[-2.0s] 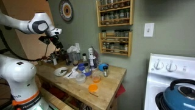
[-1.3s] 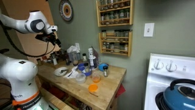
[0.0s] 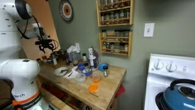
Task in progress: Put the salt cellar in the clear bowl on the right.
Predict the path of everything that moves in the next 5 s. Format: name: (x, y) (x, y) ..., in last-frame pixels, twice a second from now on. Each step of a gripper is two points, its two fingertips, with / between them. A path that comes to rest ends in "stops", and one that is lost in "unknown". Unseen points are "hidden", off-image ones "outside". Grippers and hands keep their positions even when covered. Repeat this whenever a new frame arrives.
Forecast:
white salt shaker with metal top: (55, 60) (55, 60) (55, 60) (55, 60) (55, 60) (54, 58) (55, 53) (58, 52) (61, 54) (64, 57) (68, 63)
gripper: (53, 51)/(45, 53) (56, 52)/(49, 54) (57, 53)/(50, 55) (57, 54)/(50, 55) (57, 55)/(52, 56) (56, 54)/(51, 55) (56, 46)/(51, 47) (59, 46)/(54, 46) (61, 45)/(57, 46) (65, 47)/(61, 48) (70, 56)/(67, 56)

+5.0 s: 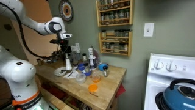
white salt shaker with metal top: (68, 63) (68, 64) (77, 63) (78, 64) (77, 65) (80, 65) (78, 68) (78, 70) (79, 69) (79, 71) (80, 72)
gripper: (70, 56)/(67, 56) (70, 57)/(67, 56) (79, 56)/(76, 55) (80, 58)/(78, 56) (77, 59)/(75, 58) (79, 58)/(78, 57) (78, 62)/(77, 60) (78, 63)/(77, 61) (79, 62)/(77, 61) (79, 64)/(78, 62) (80, 64)/(79, 62)

